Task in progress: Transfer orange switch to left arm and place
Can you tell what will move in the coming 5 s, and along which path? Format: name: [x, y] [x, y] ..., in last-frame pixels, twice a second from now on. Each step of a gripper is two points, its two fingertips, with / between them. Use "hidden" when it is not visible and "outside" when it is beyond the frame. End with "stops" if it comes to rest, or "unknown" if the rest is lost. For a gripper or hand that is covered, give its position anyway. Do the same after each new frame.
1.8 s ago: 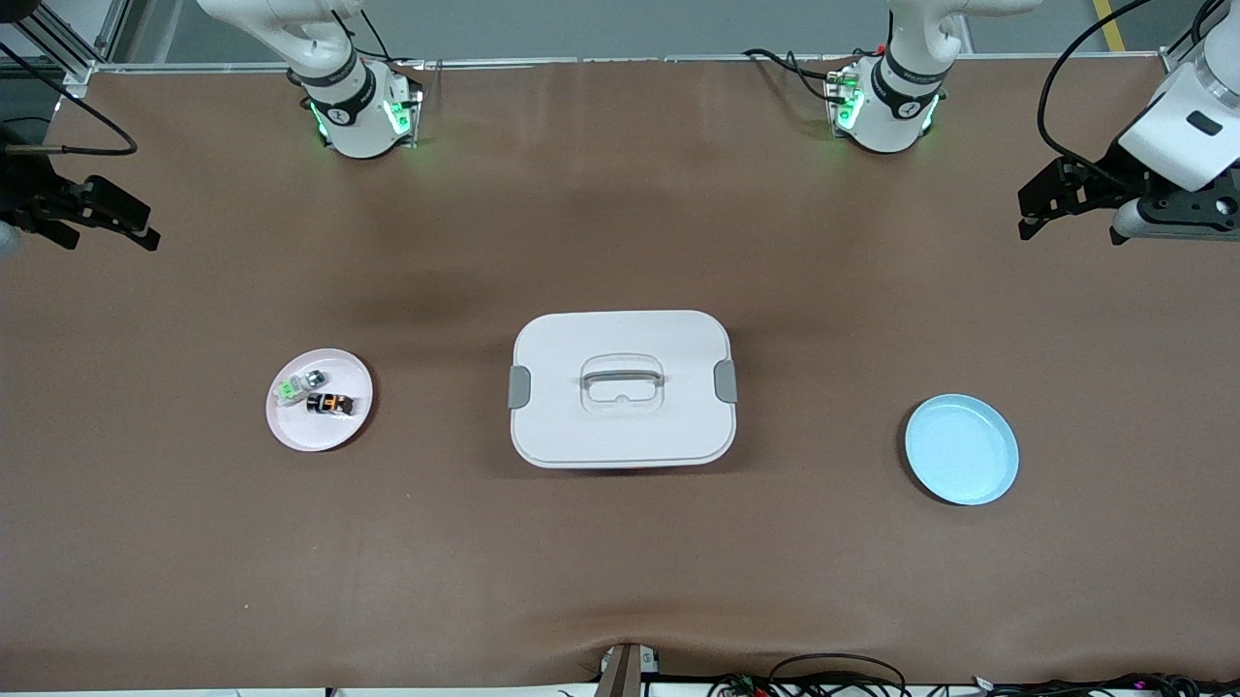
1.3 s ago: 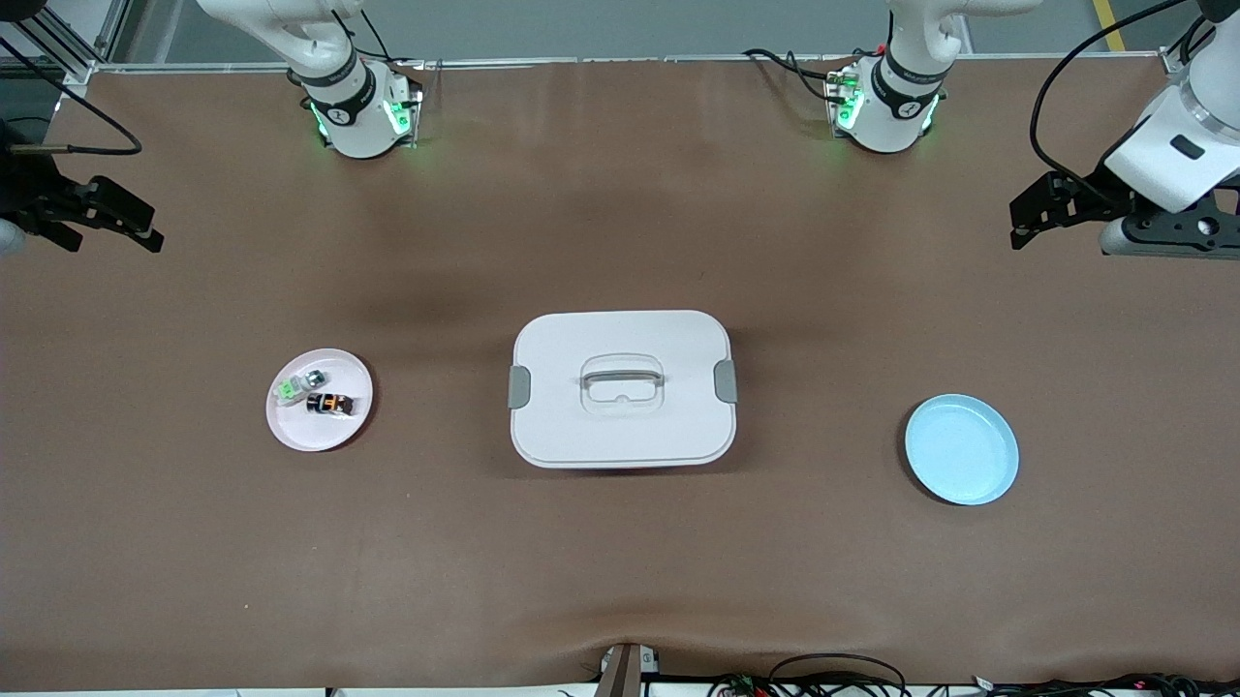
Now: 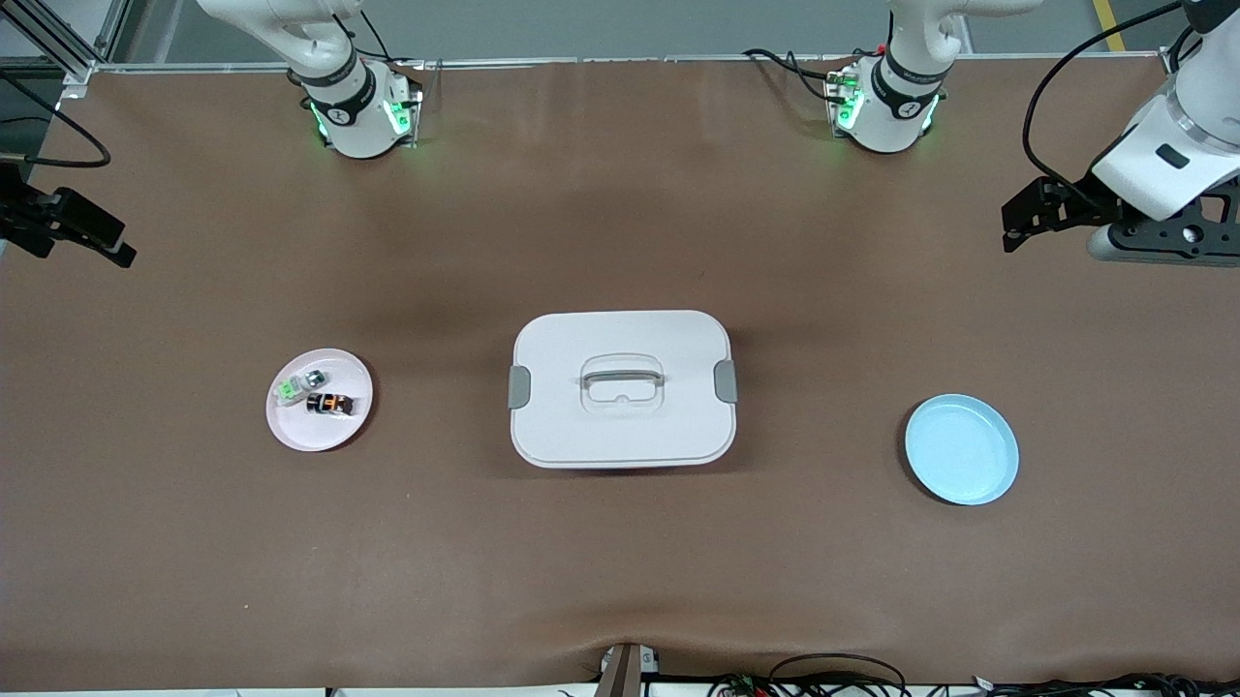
robot's left gripper: [1009, 246]/[1089, 252] [1003, 247]/[1084, 253] [996, 248]/[1075, 255] [994, 249]/[1073, 256] [993, 249]/[1072, 256] [992, 249]/[1071, 256] stops
robot's right gripper: [53, 251]/[129, 260] [50, 254]/[127, 259] [54, 253]/[131, 258] [121, 310]/[190, 315] [200, 367]/[258, 372] [242, 399]/[295, 404] [270, 407]/[320, 411] [283, 406]/[332, 410] [293, 403]/[342, 406] [298, 402]/[347, 405] [307, 402]/[344, 404]

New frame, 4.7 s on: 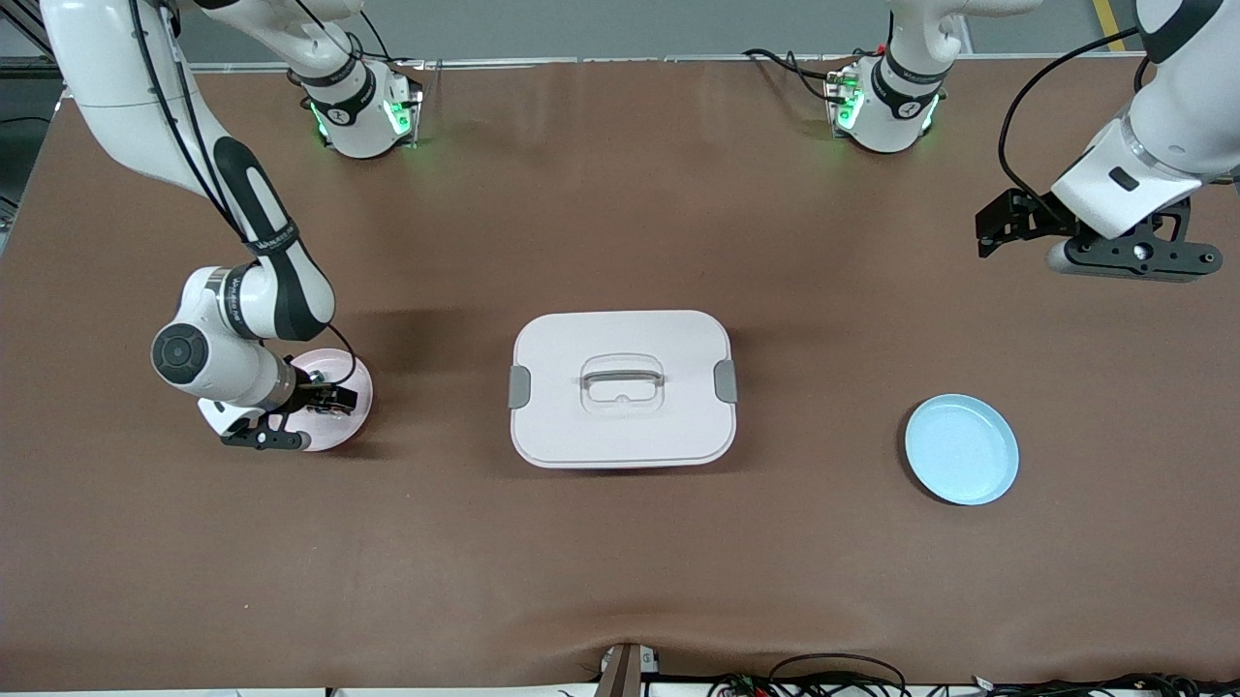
orange and black switch: [329, 405] [329, 405] [330, 397] [427, 373] [524, 348] [616, 329] [703, 317] [754, 297] [772, 292] stops
robot's left gripper: [984, 251]/[1062, 258] [984, 251]/[1062, 258] [984, 254]/[1061, 261] [971, 256]/[1048, 265] [936, 259]/[1008, 272] [835, 224]/[897, 246] [749, 239]/[804, 266] [736, 275]/[776, 293] [745, 289]/[767, 298] [746, 276]/[771, 287] [750, 276]/[770, 285]
robot's right gripper: [299, 402]/[347, 405] [309, 402]/[345, 404] [307, 389]/[343, 396] [378, 357]/[411, 379] [520, 313]/[543, 352] [624, 295]/[632, 344] [710, 281]/[712, 332] [763, 259]/[761, 311] [774, 250]/[771, 304] stops

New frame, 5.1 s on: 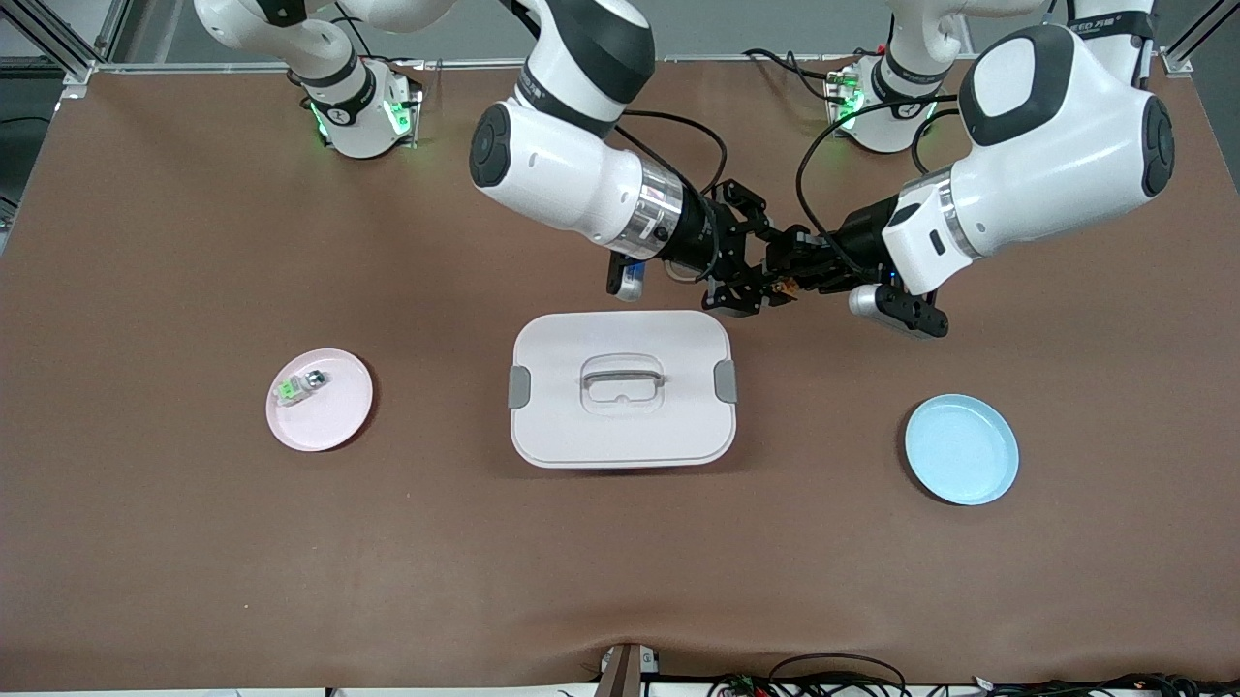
orange and black switch: [781, 287] [885, 333] [961, 375] [980, 411] [975, 433] [966, 441] stops
robot's left gripper: [754, 277]/[774, 286] [870, 329]/[892, 338] [948, 364]/[968, 379] [971, 405]/[986, 426] [972, 427]/[977, 450] [958, 438]/[962, 462] [967, 432]/[984, 485] [984, 398]/[1032, 446] [984, 360]/[1051, 384] [979, 304]/[1055, 307] [1010, 276]/[1091, 275]
robot's right gripper: [785, 245]/[782, 299] [757, 253]/[768, 317] [640, 316]/[699, 333] [522, 389]/[590, 377] [351, 391]/[422, 379] [223, 373]/[297, 373] [173, 359]/[248, 364] [134, 341]/[214, 347] [97, 310]/[176, 319] [76, 292]/[156, 301] [50, 284]/[130, 292]

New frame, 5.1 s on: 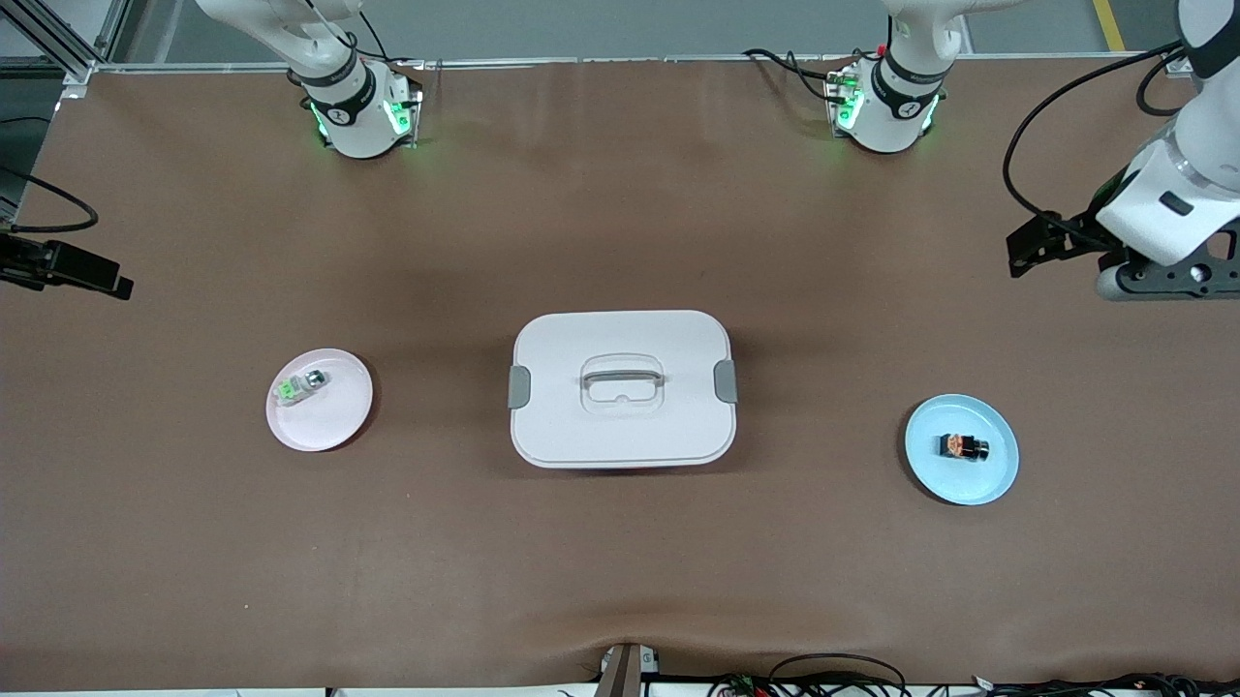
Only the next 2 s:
robot's left gripper: [1015, 271]/[1096, 270] [1010, 241]/[1093, 241] [1015, 239]/[1098, 238] [1017, 243]/[1100, 243] [1021, 247]/[1101, 247]
robot's right gripper: [48, 283]/[128, 291] [54, 268]/[130, 276] [68, 254]/[139, 261] stops

